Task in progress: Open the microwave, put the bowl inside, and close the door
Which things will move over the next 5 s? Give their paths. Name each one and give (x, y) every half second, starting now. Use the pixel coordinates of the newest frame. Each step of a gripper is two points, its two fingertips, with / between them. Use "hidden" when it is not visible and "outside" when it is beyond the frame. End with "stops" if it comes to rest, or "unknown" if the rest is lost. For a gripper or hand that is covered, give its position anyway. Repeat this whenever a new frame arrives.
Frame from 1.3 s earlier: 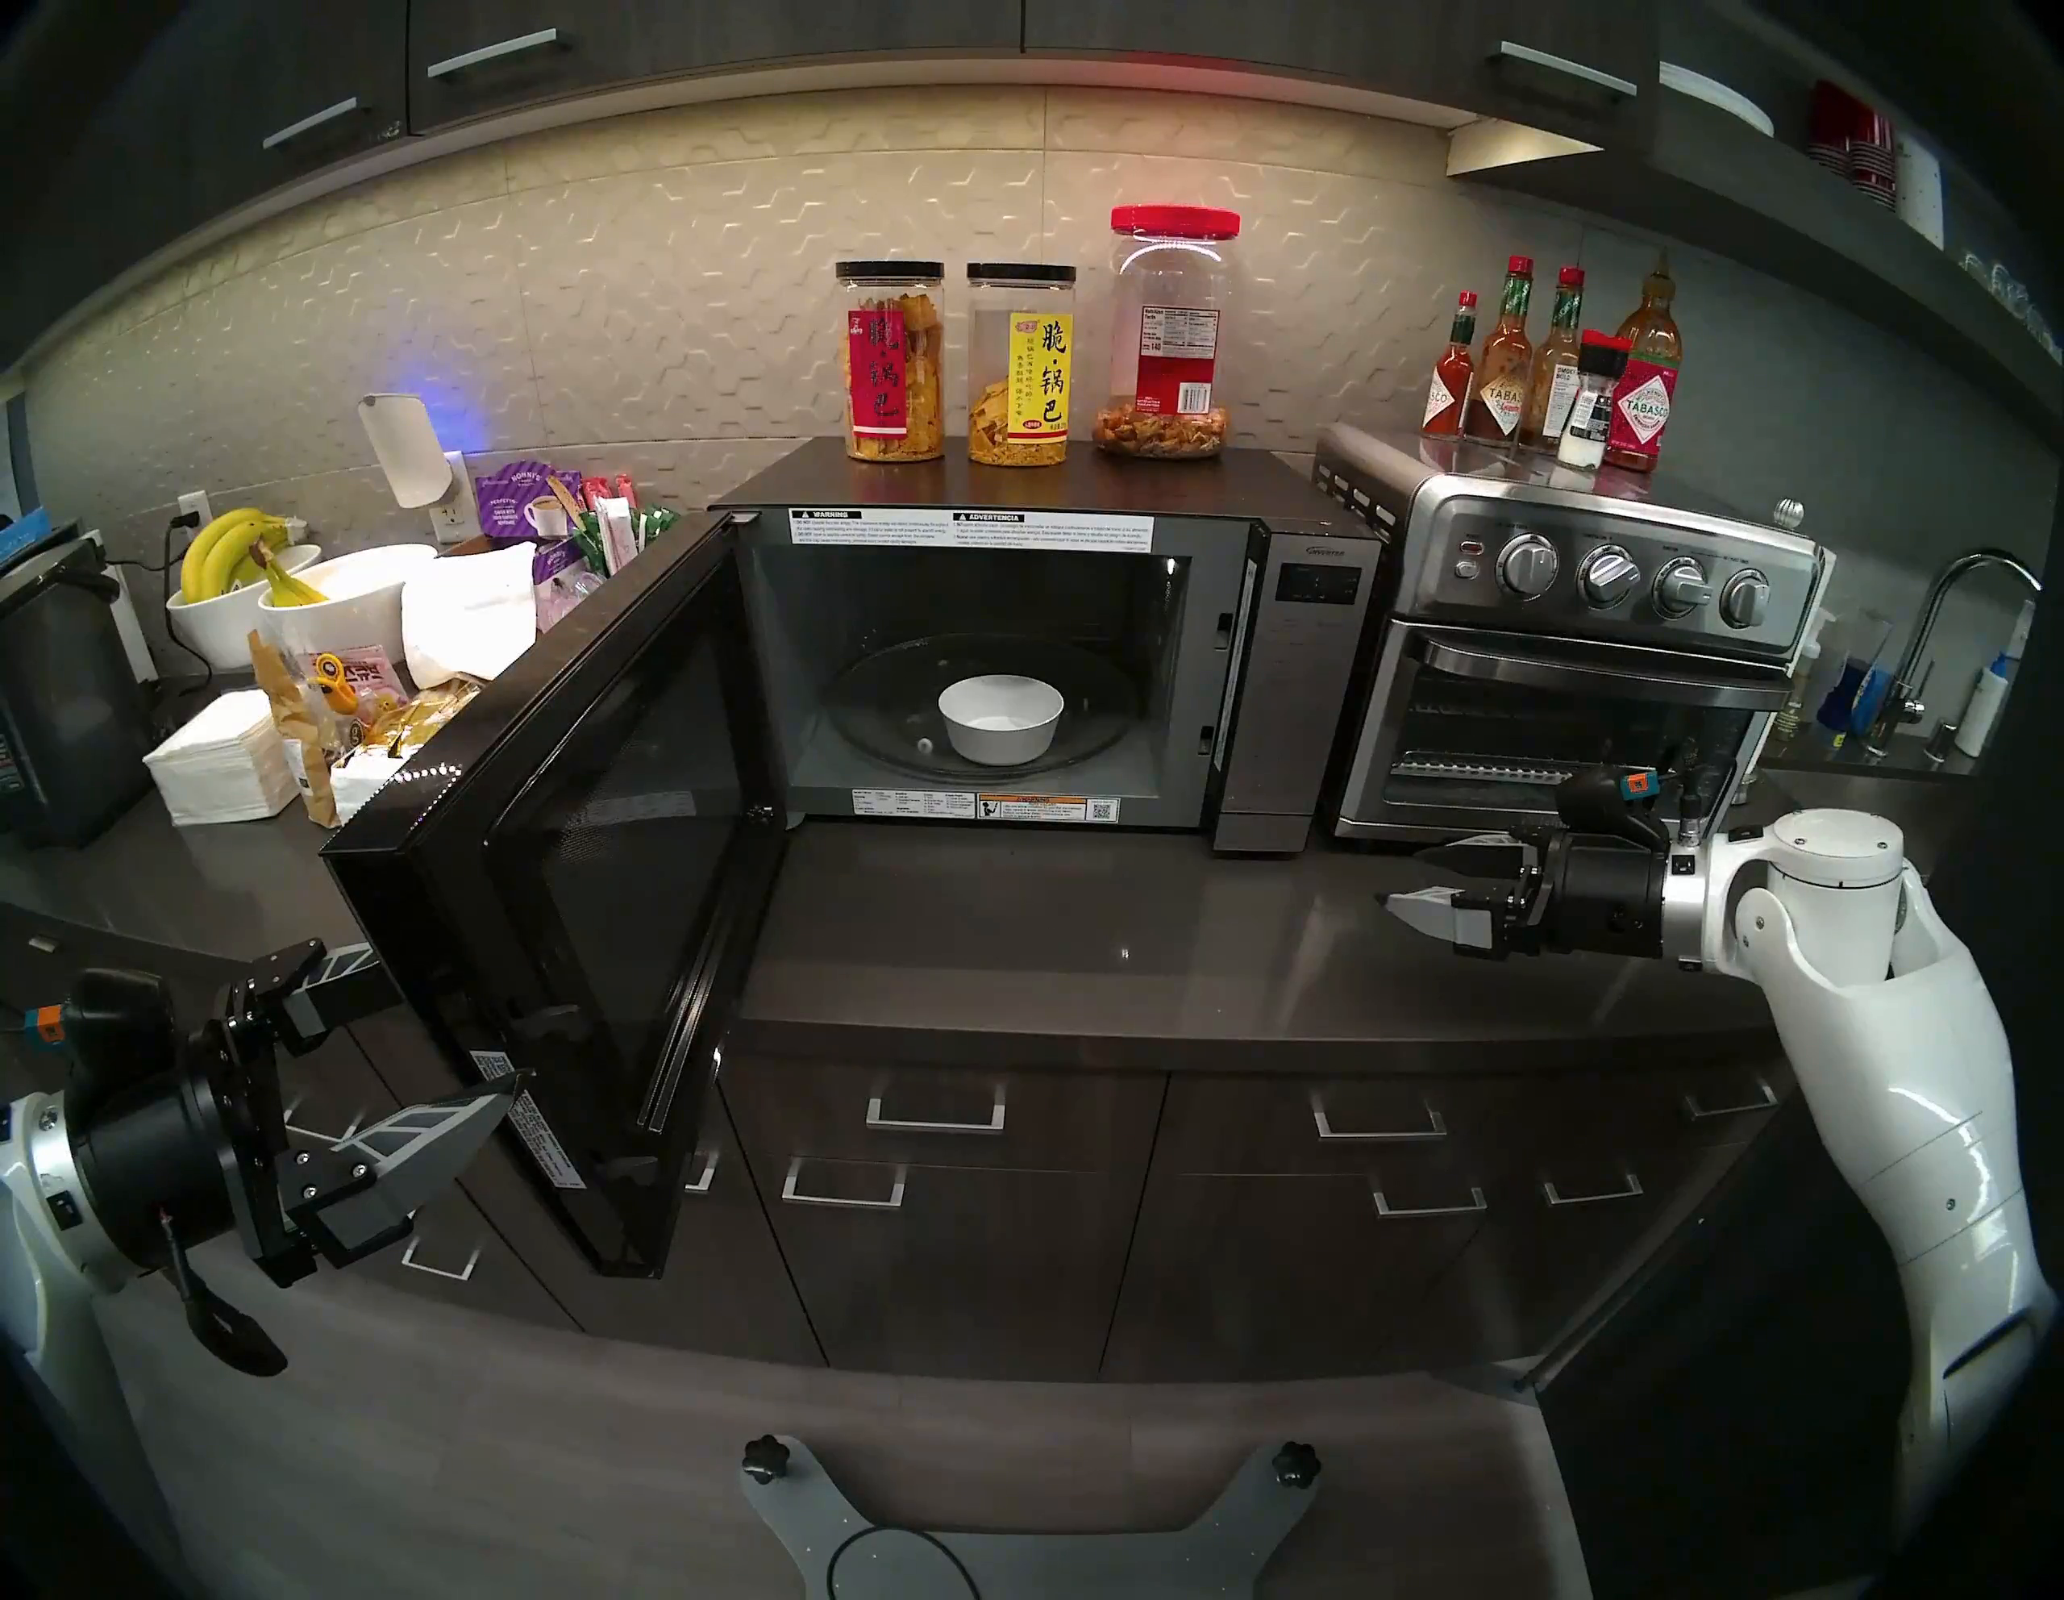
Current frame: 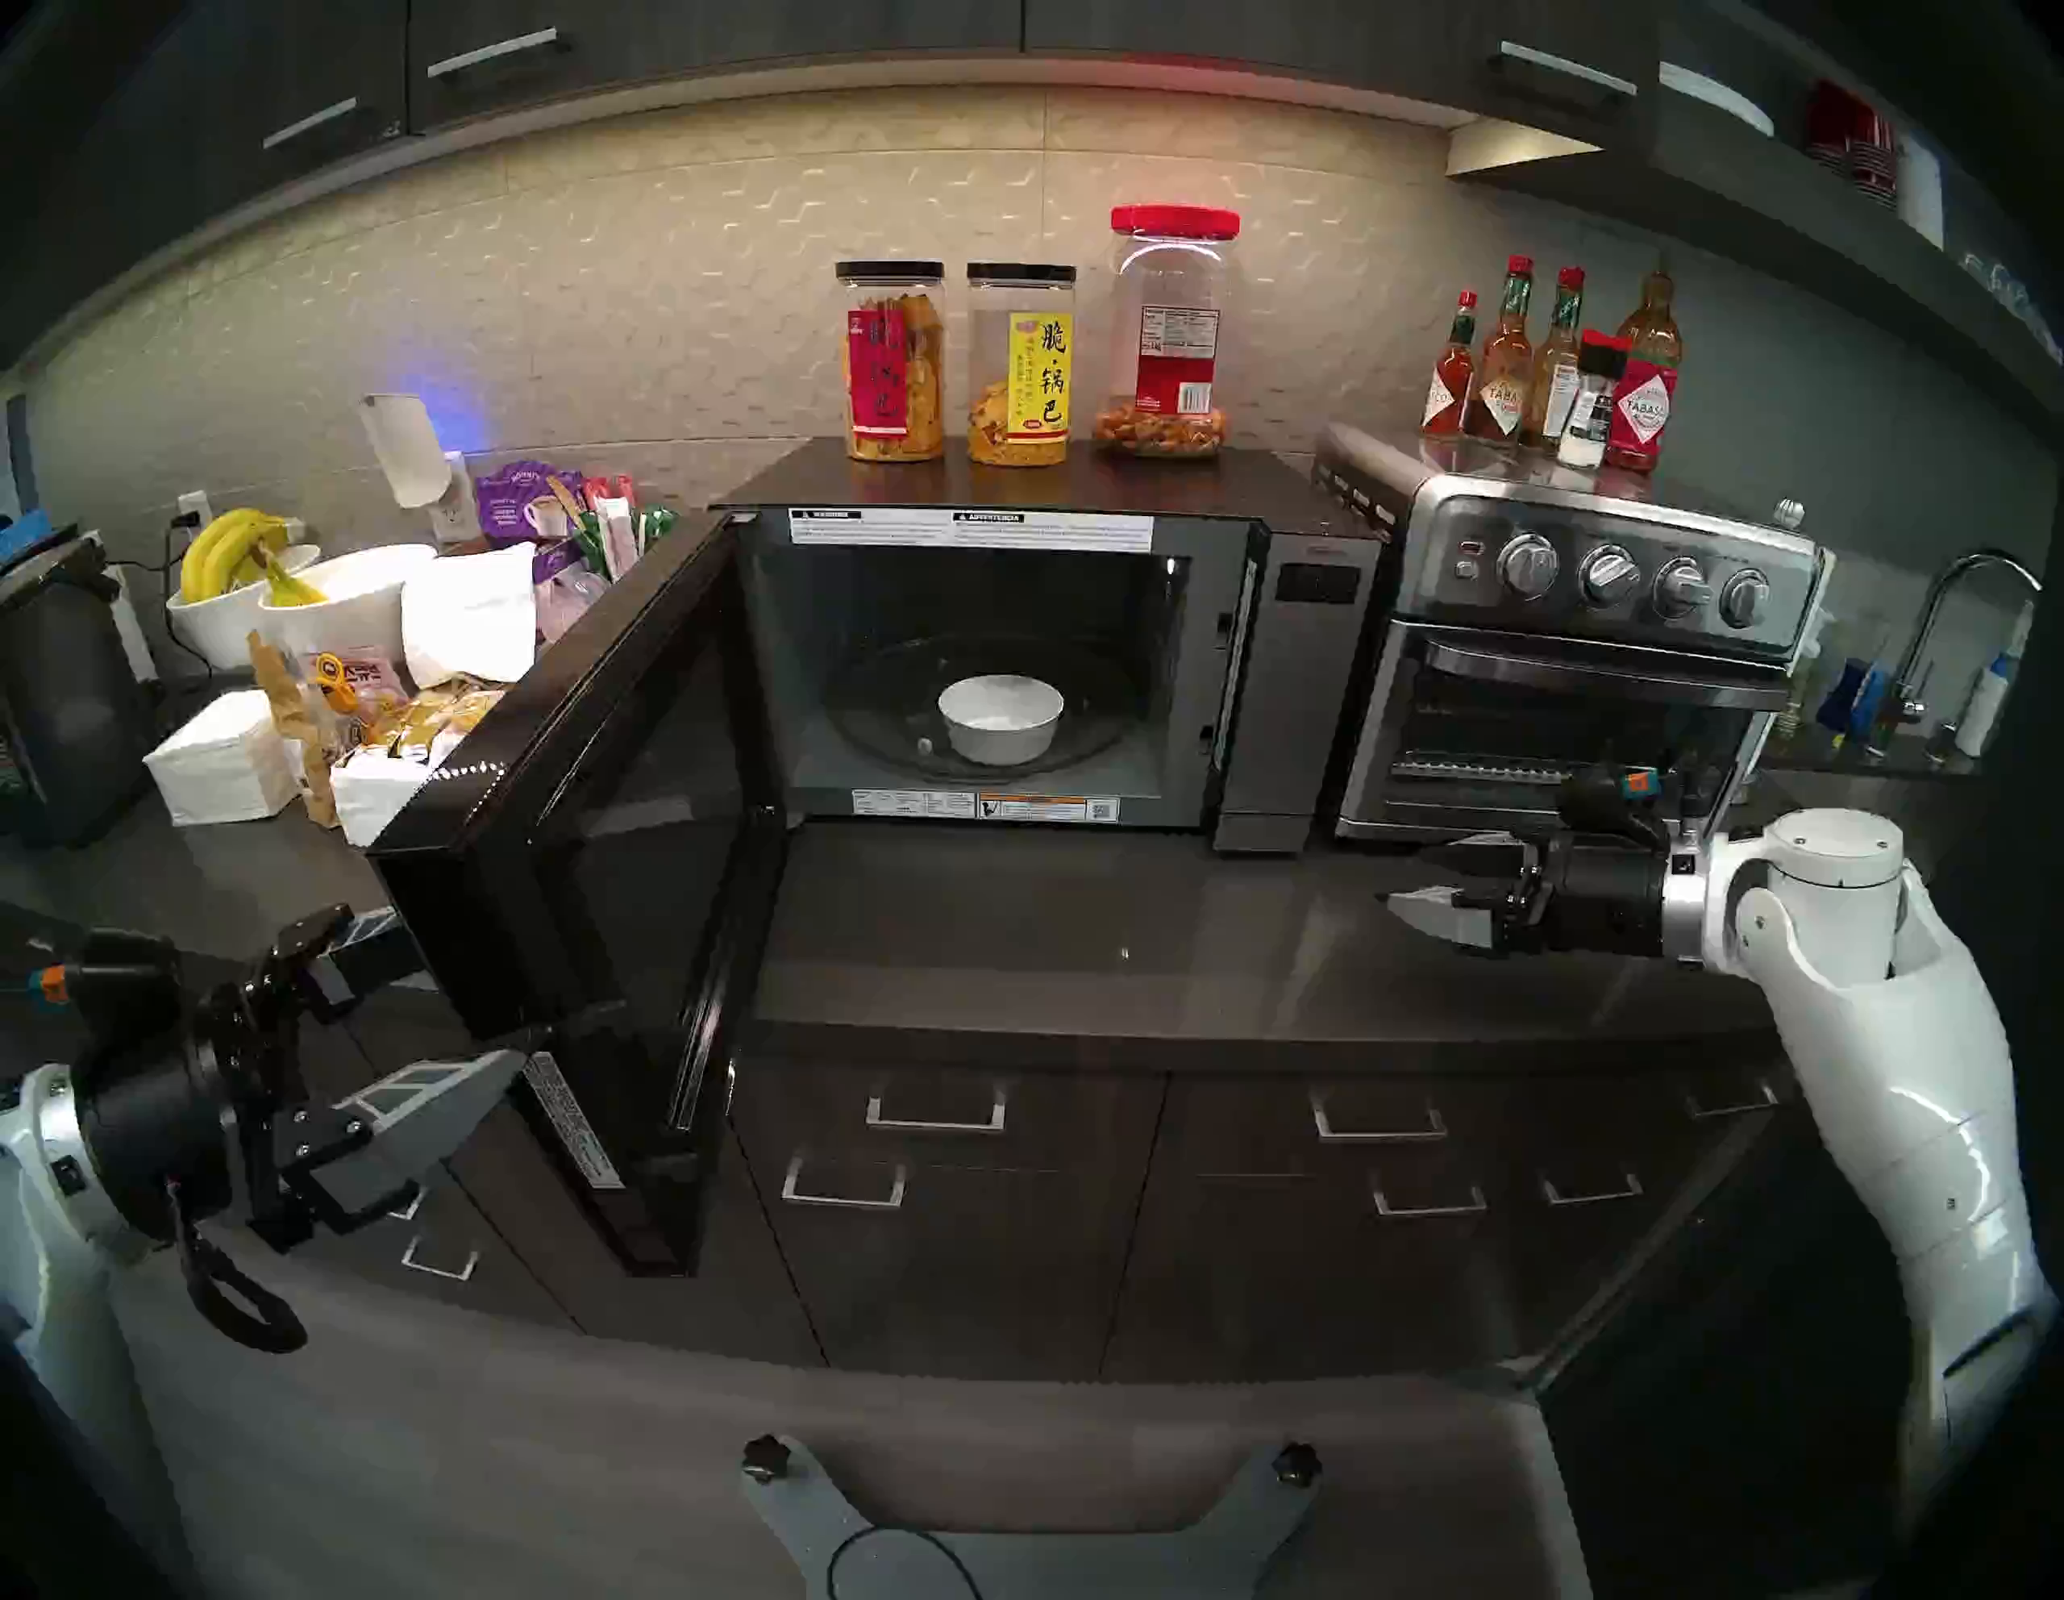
black microwave door: (619, 861) (662, 863) (708, 862) (761, 854) (817, 844) (887, 819) (943, 785) (966, 760) (975, 744) (978, 733) (983, 704)
robot's left gripper: (499, 922)/(534, 1032) (564, 912)/(594, 1022) (636, 875)/(664, 983) (689, 853)/(715, 958) (797, 869)/(825, 980) (858, 886)/(902, 972) (873, 856)/(932, 926) (920, 821)/(991, 882) (945, 798)/(1023, 850) (949, 783)/(1028, 826) (946, 749)/(1026, 788)

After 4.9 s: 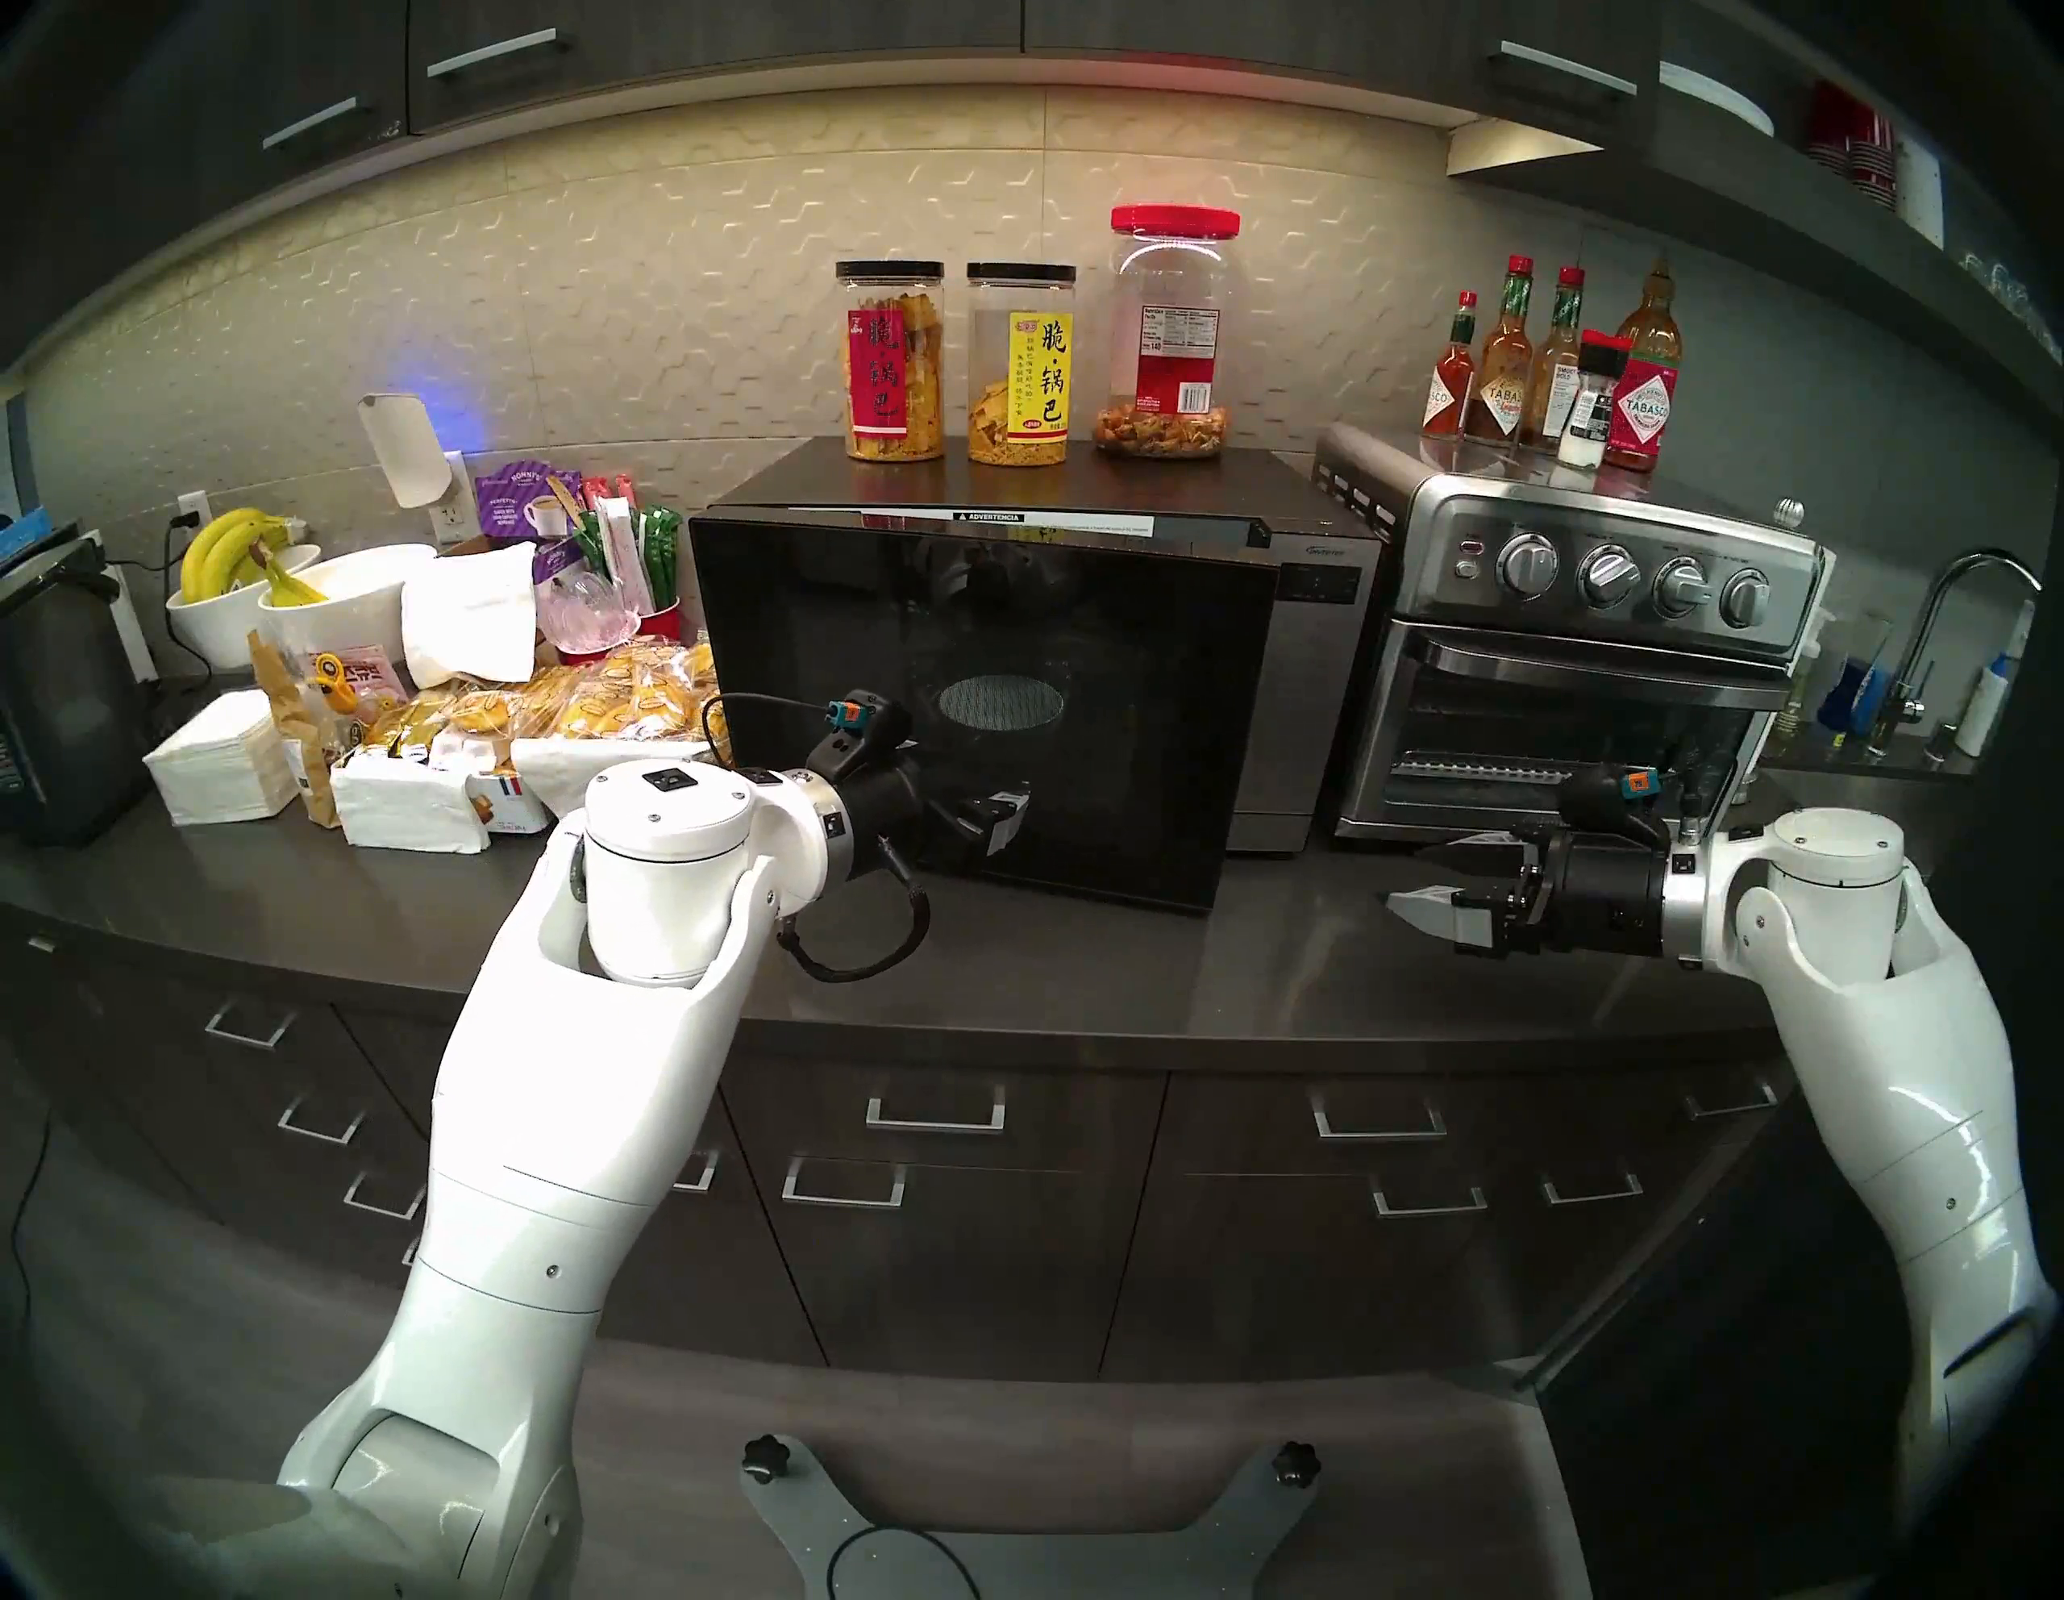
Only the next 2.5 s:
robot's left gripper: (946, 756)/(1026, 795) (940, 724)/(1021, 760) (924, 711)/(991, 740) (922, 706)/(985, 732) (928, 703)/(998, 733) (882, 737)/(954, 778)

